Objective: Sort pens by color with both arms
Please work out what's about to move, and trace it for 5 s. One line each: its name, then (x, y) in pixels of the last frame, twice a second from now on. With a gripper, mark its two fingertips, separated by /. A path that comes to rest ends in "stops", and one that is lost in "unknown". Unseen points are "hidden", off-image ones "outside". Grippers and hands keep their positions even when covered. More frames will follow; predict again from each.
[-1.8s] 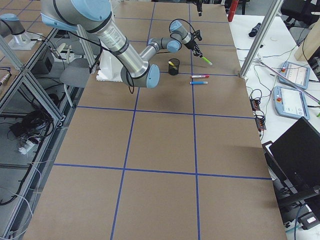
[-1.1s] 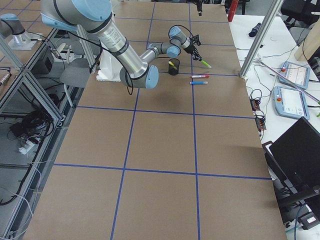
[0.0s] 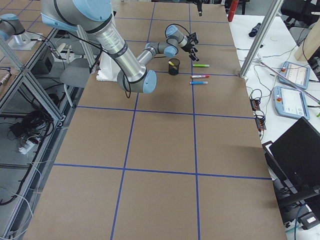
robot's left gripper: (201, 12)/(201, 16) (199, 18)/(200, 22) (188, 31)/(190, 36) (177, 42)/(180, 49) (174, 53)/(178, 61) (172, 58)/(175, 64) (170, 59)/(173, 65) (170, 60)/(172, 64) (171, 62)/(172, 63) (171, 62)/(171, 63) (170, 58)/(170, 59)
robot's right gripper: (197, 53)/(199, 61) (196, 51)/(197, 61) (197, 64)/(198, 75) (195, 83)/(196, 95) (194, 91)/(195, 102) stops

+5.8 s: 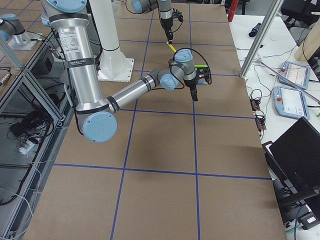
yellow marker: (172, 47) (191, 45) (203, 47) (210, 51) (210, 54) (207, 56) (205, 59) stops
robot's left gripper: (170, 43)/(171, 44) (187, 38)/(187, 39) (203, 45)/(204, 46) (207, 49)/(208, 50) (204, 52)/(205, 53) (202, 53)/(203, 54) (201, 52)/(202, 55) (197, 45)/(198, 51) (197, 26)/(196, 33) (198, 9)/(196, 15) outside/(194, 2)
robot's right gripper: (195, 89)/(196, 101) (196, 87)/(198, 99) (197, 86)/(198, 98) (197, 86)/(199, 97) (197, 86)/(199, 97) (197, 86)/(199, 97) (197, 85)/(199, 97) (198, 86)/(199, 98) (204, 96)/(206, 107) (209, 112)/(212, 125) (208, 122)/(211, 137)

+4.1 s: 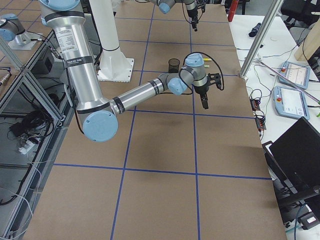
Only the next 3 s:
robot's left gripper: (198, 23)/(196, 30) (198, 7)/(196, 13) outside/(193, 2) outside/(191, 1) stops
robot's right gripper: (205, 98)/(207, 109) (209, 115)/(212, 129) (208, 123)/(210, 138) (206, 124)/(209, 140) (204, 127)/(207, 143) stops

